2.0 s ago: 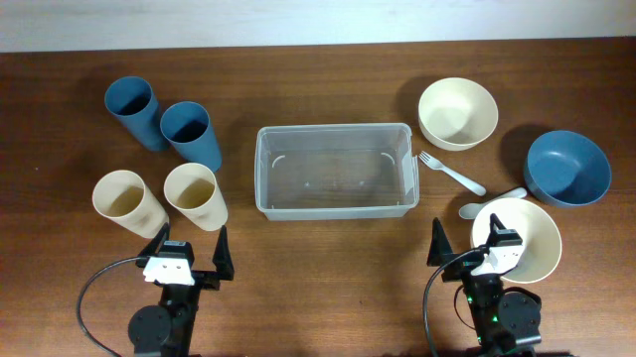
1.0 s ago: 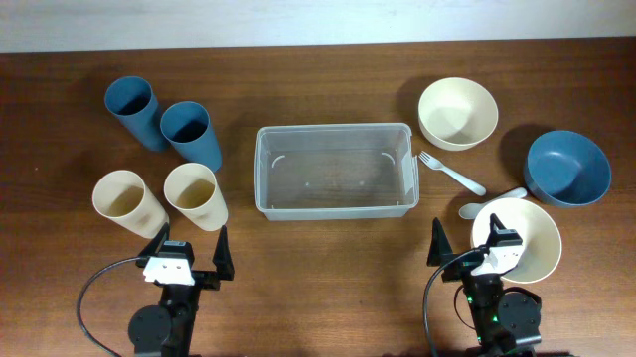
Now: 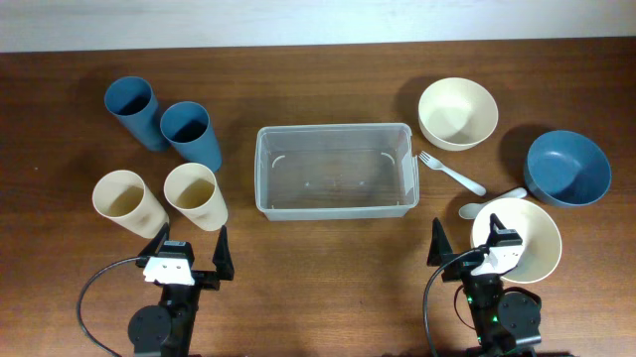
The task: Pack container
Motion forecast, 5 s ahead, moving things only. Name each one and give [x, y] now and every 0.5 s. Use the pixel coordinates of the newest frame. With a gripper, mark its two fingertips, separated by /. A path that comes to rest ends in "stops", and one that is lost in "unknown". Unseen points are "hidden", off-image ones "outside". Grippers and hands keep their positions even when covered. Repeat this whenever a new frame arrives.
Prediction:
cream bowl: [458, 114] [458, 114] [458, 114] [458, 114] [458, 114] [458, 114] [457, 115] [452, 119] [454, 122] [454, 109] [422, 92]
robot's right gripper: [437, 220]/[487, 216] [437, 222]/[485, 219] [488, 189]/[552, 199] [471, 126]/[522, 150] [471, 145]/[510, 177] [461, 128]/[491, 158] [452, 136]/[476, 160] [458, 147]/[466, 155] [475, 152]/[475, 152] [494, 122]/[494, 122] [442, 109]/[442, 110]

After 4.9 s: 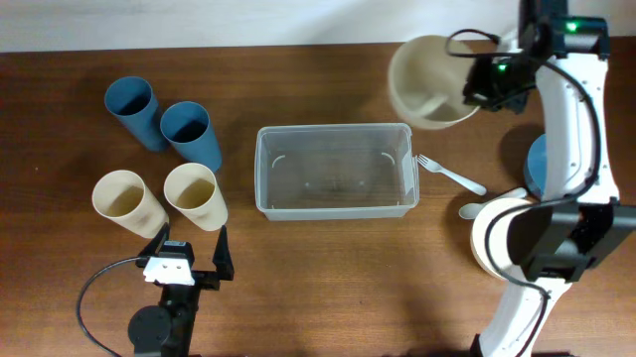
cream bowl: [435, 82] [367, 132] [357, 161] [357, 169] [351, 171] stops
robot's right gripper: [458, 103]/[458, 103] [394, 139]/[394, 139] [391, 166]/[391, 166] [390, 172]/[390, 172] [388, 172]/[393, 172] [389, 140]/[406, 140] [427, 122]/[468, 127] [498, 197]/[536, 225] [519, 249]/[540, 284] [527, 261]/[543, 298] [518, 263]/[527, 287]

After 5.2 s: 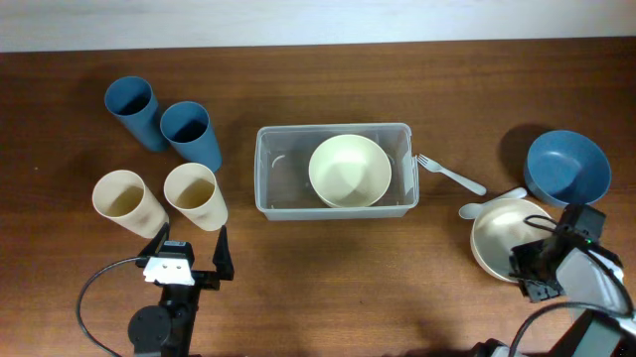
cream bowl: [516, 240] [510, 227] [511, 195] [477, 171] [417, 165] [366, 160] [351, 163] [350, 170] stops
robot's right gripper: [517, 270]/[522, 282] [516, 265]/[516, 265] [528, 240]/[528, 241] [469, 172]/[470, 172] [410, 166]/[410, 166] [394, 166]/[394, 166] [383, 164]/[384, 164] [362, 162]/[405, 165] [395, 124]/[447, 133] [540, 139]/[579, 179] [551, 186]/[579, 229]

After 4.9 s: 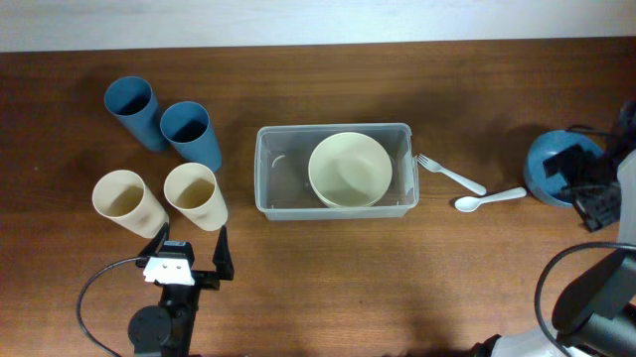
blue bowl: [567, 168] [567, 168] [561, 172] [549, 175] [546, 168] [558, 121] [430, 109] [356, 146] [356, 156] [352, 164] [350, 168]
white plastic spoon: [490, 199] [490, 199] [487, 200] [478, 204] [472, 206] stops
robot's right gripper: [549, 179]/[579, 221] [550, 194]/[571, 234] [549, 198]/[562, 225] [552, 213]/[552, 213] [547, 212]/[547, 212] [563, 154]/[563, 154] [442, 132]/[442, 132] [393, 153]/[393, 153] [394, 164]/[394, 164] [386, 171]/[387, 171] [377, 173]/[398, 173]

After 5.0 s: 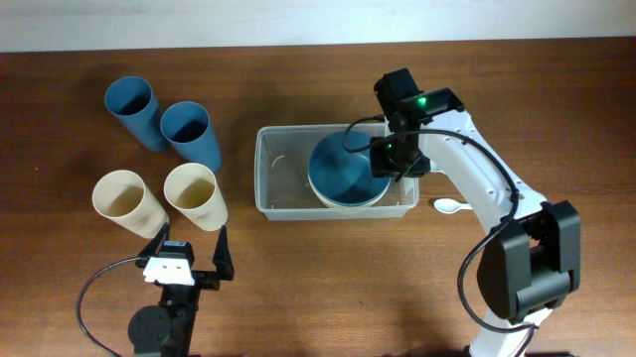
robot's right gripper: [377, 173]/[398, 173] [394, 154]/[424, 154] [465, 139]/[498, 143] [445, 172]/[491, 166] [443, 175]/[482, 161] [441, 176]/[477, 157] [437, 179]/[472, 161] [452, 178]/[486, 165] [449, 179]/[483, 167] [445, 181]/[480, 169] [452, 172]/[481, 164]

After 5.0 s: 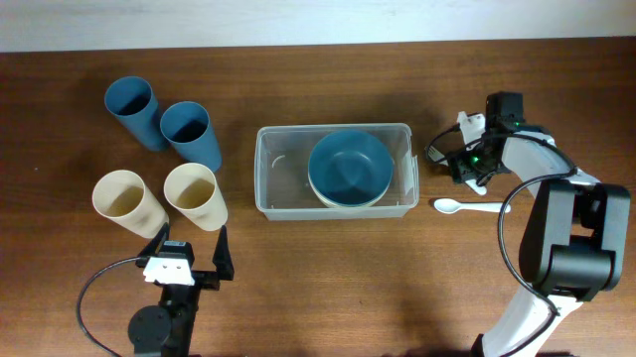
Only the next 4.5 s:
white plastic fork: [456, 171] [459, 167] [460, 166] [463, 167] [462, 166] [470, 156] [473, 138] [412, 149] [407, 160] [394, 175]
robot's right gripper: [452, 172]/[481, 165] [452, 174]/[479, 176] [457, 173]/[471, 176] [458, 181]/[463, 182] [458, 177]/[458, 177] [465, 170]/[465, 170] [469, 145]/[469, 145] [409, 158]/[409, 158] [408, 170]/[408, 170] [401, 173]/[414, 174]

